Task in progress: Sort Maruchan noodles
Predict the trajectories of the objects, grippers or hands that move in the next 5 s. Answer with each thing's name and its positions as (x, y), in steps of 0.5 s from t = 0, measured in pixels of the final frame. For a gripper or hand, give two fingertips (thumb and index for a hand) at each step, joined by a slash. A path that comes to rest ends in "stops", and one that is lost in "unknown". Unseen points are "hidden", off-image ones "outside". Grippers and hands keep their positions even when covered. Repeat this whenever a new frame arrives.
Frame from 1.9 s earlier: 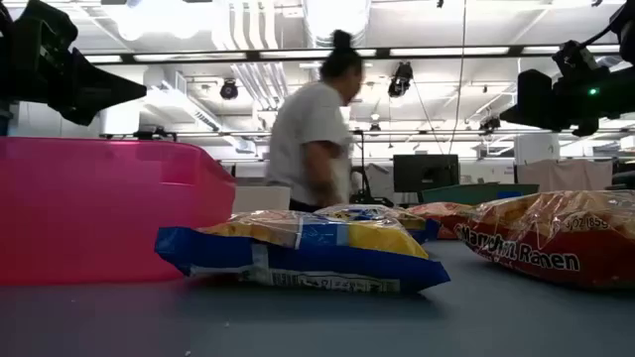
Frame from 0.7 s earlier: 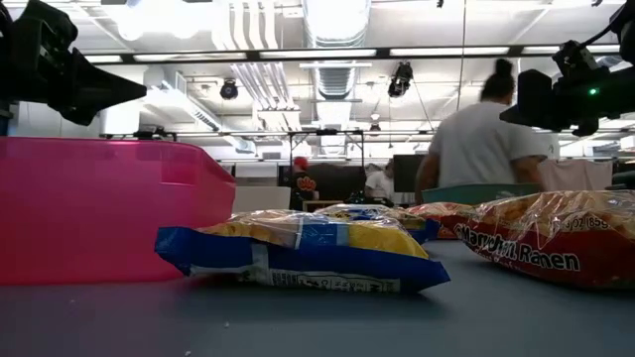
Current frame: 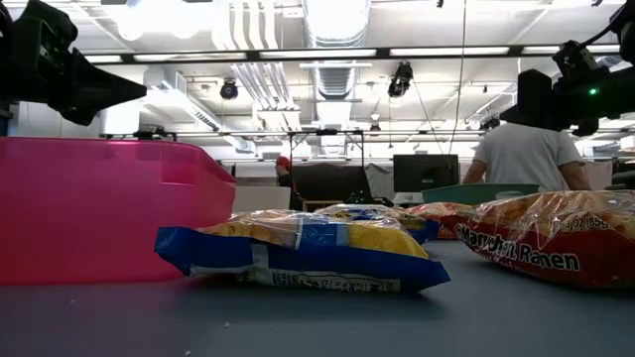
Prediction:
human hand: outside outside outside outside outside outside outside outside (417, 184)/(409, 189) (393, 180)/(385, 187) outside
robot's left gripper: (146, 91)/(146, 91) (146, 91)/(146, 91) (146, 91)/(146, 91) (146, 91)/(146, 91) (146, 91)/(146, 91) (146, 87)/(146, 87) outside outside outside outside outside
robot's right gripper: (498, 130)/(503, 130) (498, 130)/(503, 130) (498, 130)/(503, 130) (498, 130)/(503, 130) (498, 130)/(503, 130) (485, 125)/(488, 129) (468, 69)/(466, 77) (436, 84)/(438, 90) (432, 141)/(436, 144) (429, 175)/(433, 177) (399, 160)/(403, 163)

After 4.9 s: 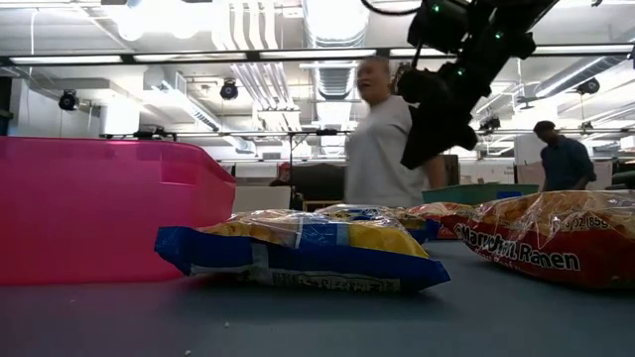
orange ramen packet: (354, 220) (354, 220) (354, 220) (354, 220) (354, 220) (354, 220) (354, 220) (354, 220) (354, 220) (355, 215) (346, 202)
human hand: outside (316, 202)/(308, 209) outside outside outside outside (62, 142)/(71, 147) (60, 141)/(71, 145) stops
robot's left gripper: outside (284, 14)/(284, 14) (298, 48)/(298, 48) (300, 102)/(300, 102) (306, 97)/(306, 97) (317, 82)/(317, 82) (328, 125)/(328, 125) (347, 176)/(347, 176) (334, 204)/(334, 204) (319, 221)/(319, 221) (303, 236)/(303, 236)
robot's right gripper: (404, 164)/(408, 167) (387, 147)/(391, 150) (383, 140)/(386, 144) (362, 133)/(367, 138) (381, 139)/(386, 144) (404, 166)/(408, 169) (401, 164)/(407, 168) (395, 164)/(405, 168) (410, 171)/(425, 180) (392, 169)/(416, 189) (371, 182)/(399, 203)

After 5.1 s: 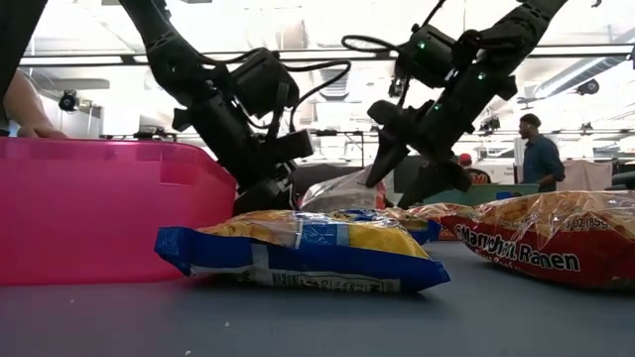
orange ramen packet: (344, 199) (341, 202) (341, 202) (342, 182) (373, 155) (403, 127) (452, 137) (457, 138) (471, 139) (476, 155) (470, 169)
robot's left gripper: (301, 238)/(301, 238) (302, 238)/(302, 238) (303, 237)/(303, 237) (305, 214)/(305, 214) (301, 141)/(301, 141) (288, 83)/(288, 83) (286, 97)/(286, 97) stops
robot's right gripper: (370, 187)/(398, 206) (346, 195)/(368, 212) (337, 196)/(348, 206) (342, 175)/(347, 181) (348, 139)/(353, 146) (391, 112)/(397, 115) (453, 122)/(461, 121) (445, 120)/(453, 121) (467, 123)/(474, 122) (469, 148)/(476, 148) (465, 169)/(472, 168)

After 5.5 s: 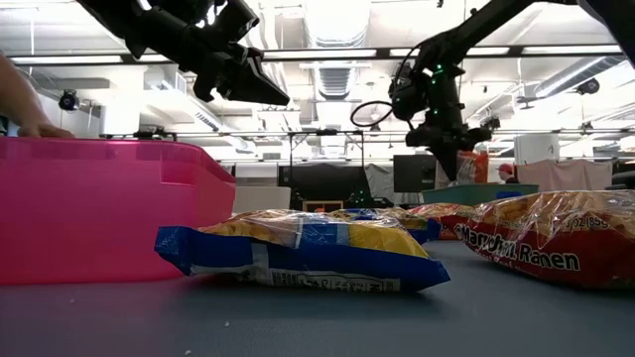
orange ramen packet: (462, 181) (457, 187) (457, 186) (451, 187) (444, 187) (439, 188) (436, 191) stops
robot's left gripper: (287, 102)/(287, 102) (287, 102)/(287, 102) (287, 102)/(287, 102) (287, 102)/(287, 102) (284, 107)/(284, 107) (283, 109)/(283, 109) (283, 108)/(283, 108) (283, 108)/(283, 108) (279, 114)/(279, 114) (236, 139)/(236, 139) (236, 154)/(229, 155)
robot's right gripper: (454, 179)/(461, 178) (449, 181)/(460, 180) (451, 179)/(458, 178) (444, 172)/(447, 172) (434, 174)/(441, 174) (430, 174)/(440, 175) (421, 160)/(431, 161) (398, 122)/(405, 125) (366, 114)/(368, 117) (379, 133)/(380, 135) (377, 133)/(378, 134)

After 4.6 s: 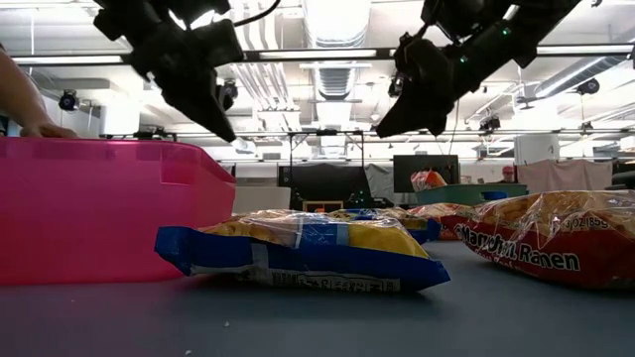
pink plastic bin: (107, 210) (107, 209) (107, 209) (106, 176) (104, 201) (104, 210) stops
human hand: (58, 140)/(78, 141) (57, 139)/(78, 139) (57, 137)/(78, 137) (29, 100)/(48, 101) (47, 133)/(71, 136) (54, 145)/(79, 148) (52, 145)/(77, 148) (49, 145)/(75, 148) stops
robot's left gripper: (232, 140)/(232, 140) (237, 165)/(227, 169) (230, 208)/(216, 214) (237, 224)/(225, 231) (239, 204)/(230, 209) (249, 143)/(242, 145) (252, 98)/(249, 95) (252, 96)/(249, 93) (256, 147)/(253, 147) (252, 184)/(252, 184) (246, 215)/(246, 215)
robot's right gripper: (377, 132)/(378, 134) (378, 133)/(378, 135) (380, 137)/(381, 139) (380, 137)/(381, 139) (380, 137)/(381, 139) (354, 143)/(356, 145) (291, 161)/(293, 162) (260, 207)/(263, 208) (306, 196)/(308, 196) (339, 200)/(341, 200) (326, 198)/(333, 203)

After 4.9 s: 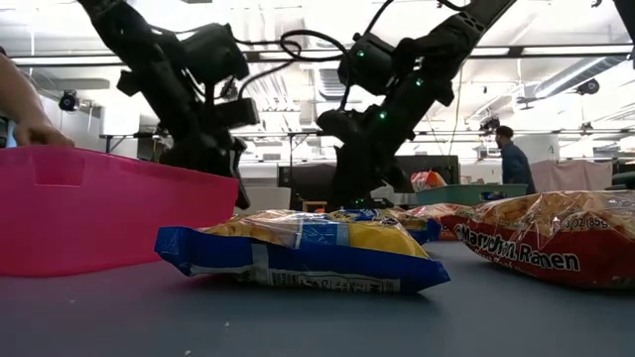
blue and yellow ramen packet: hidden hidden hidden hidden hidden hidden hidden (285, 223) (282, 215) (281, 196) (301, 170)
robot's left gripper: (246, 207)/(246, 207) (250, 217)/(250, 217) (255, 170)/(255, 170) (252, 199)/(252, 199) (233, 208)/(233, 208) (230, 225)/(230, 225) (229, 234)/(229, 234) (233, 234)/(233, 234) (238, 234)/(238, 234) (243, 188)/(243, 188) (265, 106)/(264, 105)
robot's right gripper: (330, 201)/(334, 204) (320, 194)/(337, 204) (320, 194)/(343, 209) (322, 198)/(347, 213) (321, 197)/(344, 220) (312, 203)/(336, 227) (305, 201)/(328, 226) (269, 202)/(288, 229) (270, 207)/(281, 223) (280, 188)/(283, 194) (305, 161)/(308, 163)

